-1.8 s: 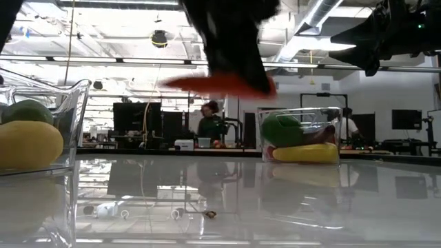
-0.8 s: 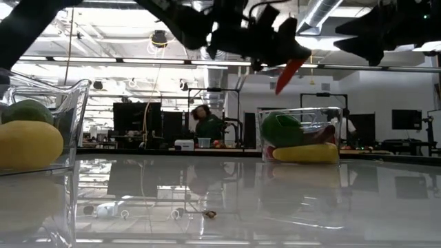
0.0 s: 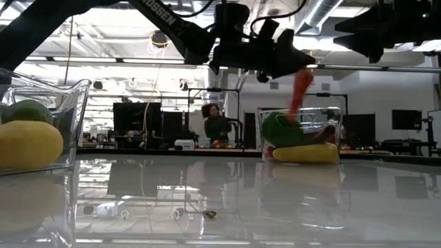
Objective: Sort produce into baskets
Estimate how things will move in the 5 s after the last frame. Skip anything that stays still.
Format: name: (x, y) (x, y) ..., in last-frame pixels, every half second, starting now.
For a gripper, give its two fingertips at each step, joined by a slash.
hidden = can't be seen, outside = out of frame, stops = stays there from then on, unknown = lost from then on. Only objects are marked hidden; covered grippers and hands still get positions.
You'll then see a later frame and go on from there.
orange carrot: (299, 95) (311, 131) (311, 131) (311, 131) (311, 131) (311, 131) (315, 131) (328, 131) (336, 130) stops
clear plastic basket: (300, 136) (300, 136) (300, 136) (300, 136) (300, 136) (300, 136) (304, 136) (321, 135) (329, 135) stops
green bell pepper: (282, 130) (282, 130) (282, 130) (282, 130) (282, 130) (282, 130) (285, 130) (301, 130) (307, 130) stops
yellow corn cob: (306, 153) (306, 153) (306, 153) (306, 153) (306, 153) (306, 153) (310, 153) (328, 154) (336, 154) (339, 154) (340, 154)
purple sweet potato: (307, 139) (307, 139) (307, 139) (307, 139) (307, 139) (307, 139) (311, 139) (330, 139) (338, 139) (341, 139) (342, 139)
robot's left gripper: (307, 65)/(315, 60) (298, 46)/(309, 39) (247, 20)/(253, 14) (186, 31)/(188, 23) (154, 42)/(153, 34) (137, 55)/(137, 48) (132, 62)/(132, 54) (132, 62)/(131, 55) (132, 61)/(131, 54) (126, 53)/(123, 43) (126, 58)/(122, 50)
robot's right gripper: (335, 29)/(334, 42) (335, 29)/(334, 43) (352, 24)/(349, 39) (347, 33)/(343, 49) (333, 77)/(336, 88) (325, 97)/(332, 103) (317, 115)/(322, 118) (350, 119)/(350, 119) (356, 118)/(354, 119) (361, 119)/(358, 120) (335, 85)/(339, 89)

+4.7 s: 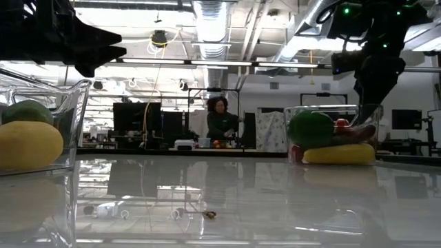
robot's left gripper: (126, 52)/(122, 41) (126, 58)/(122, 50) (126, 60)/(124, 54) (126, 56)/(123, 55) (126, 54)/(126, 51) (126, 76)/(125, 69) (122, 93)/(121, 91) stops
robot's right gripper: (361, 119)/(360, 120) (335, 66)/(339, 74) (342, 70)/(342, 82) (339, 62)/(337, 75) (335, 74)/(337, 85) (331, 97)/(335, 108) stops

